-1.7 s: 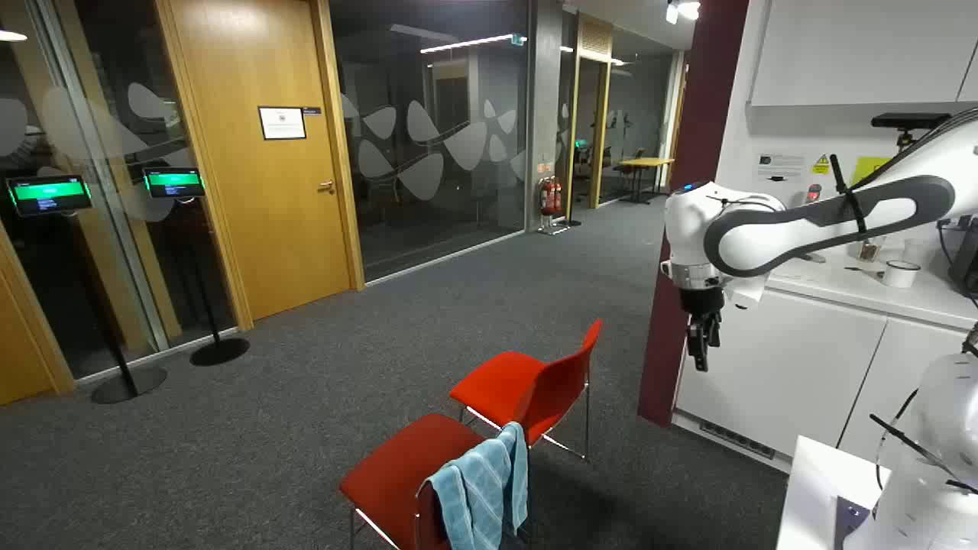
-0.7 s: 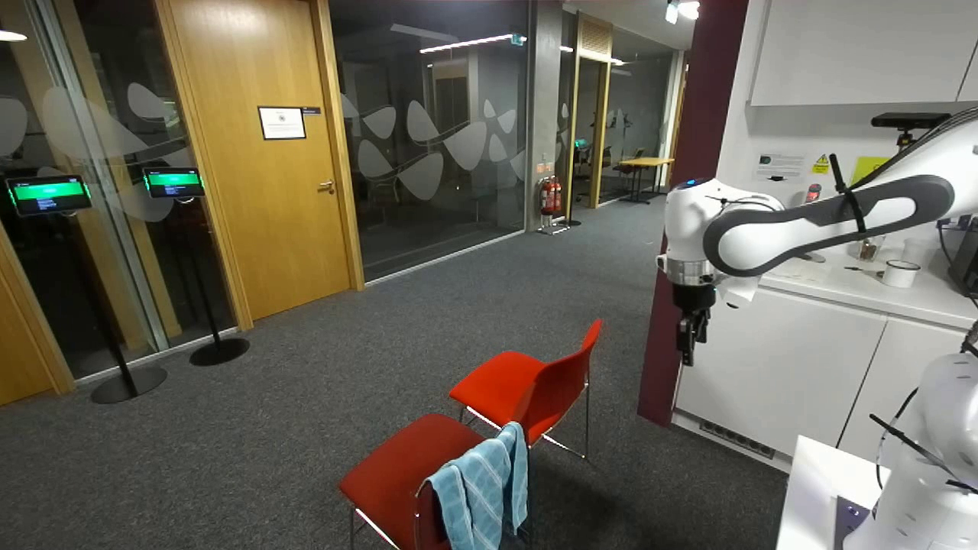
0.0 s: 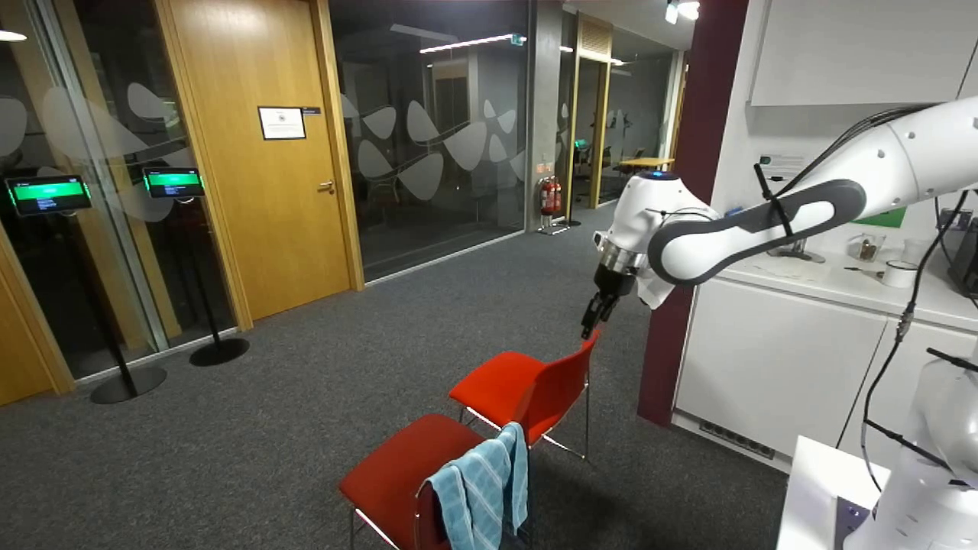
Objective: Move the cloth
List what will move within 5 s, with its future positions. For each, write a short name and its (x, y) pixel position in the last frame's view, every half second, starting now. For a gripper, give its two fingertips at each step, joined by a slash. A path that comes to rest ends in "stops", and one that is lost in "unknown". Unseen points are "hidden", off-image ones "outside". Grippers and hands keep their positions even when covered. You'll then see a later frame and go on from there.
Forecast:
gripper: (600, 319)/(583, 336) (556, 318)/(534, 333) (539, 335)/(517, 351) (538, 334)/(516, 350) (533, 349)/(511, 367) (523, 374)/(502, 394) (521, 392)/(501, 413) (521, 404)/(501, 424) stops

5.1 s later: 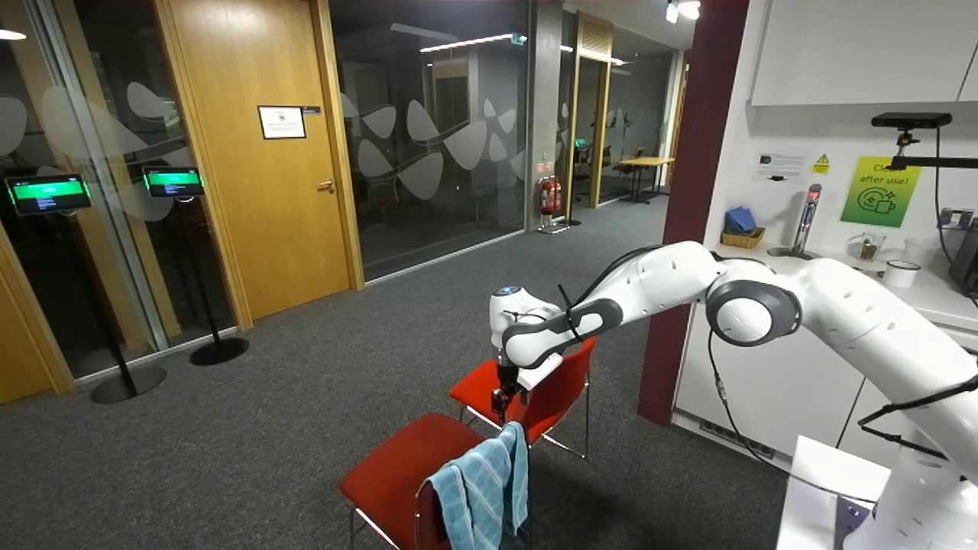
blue striped cloth: (484, 487) (484, 487) (484, 487) (484, 487) (484, 486) (486, 483) (492, 469) (497, 453) (496, 454) (495, 459) (497, 462)
gripper: (524, 403)/(504, 421) (524, 405)/(505, 423) (524, 408)/(505, 427) (520, 413)/(508, 425) (514, 417)/(513, 418) (512, 415)/(512, 415) (505, 384)/(504, 385) (509, 363)/(509, 363) (513, 366)/(513, 366) (525, 371)/(525, 372) (538, 373)/(538, 373)

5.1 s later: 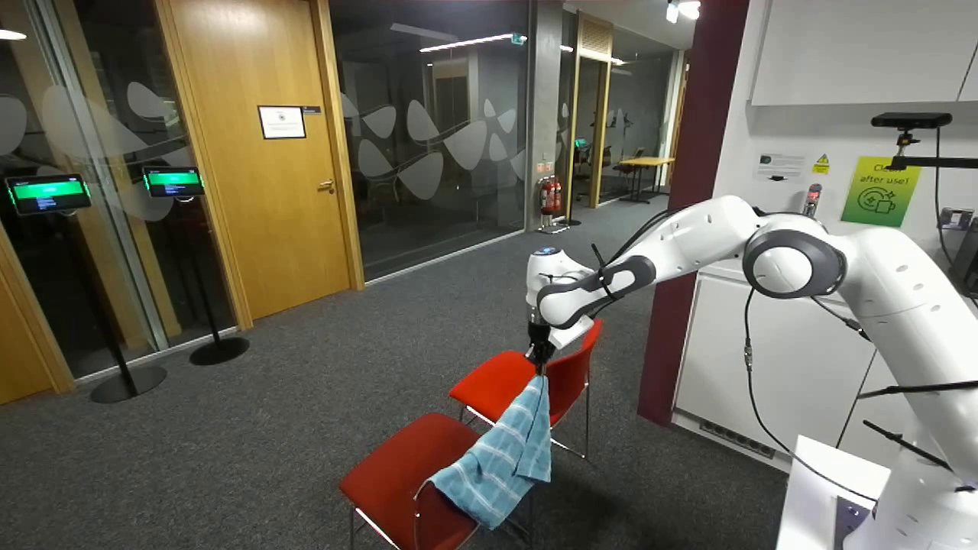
gripper: (541, 373)/(540, 373) (548, 376)/(548, 376) (552, 377)/(551, 378) (552, 378)/(551, 378) (554, 381)/(554, 382) (561, 376)/(561, 376) (567, 372)/(557, 378) (571, 366)/(551, 379) (559, 364)/(538, 377) (558, 365)/(538, 379) (566, 371)/(548, 387)

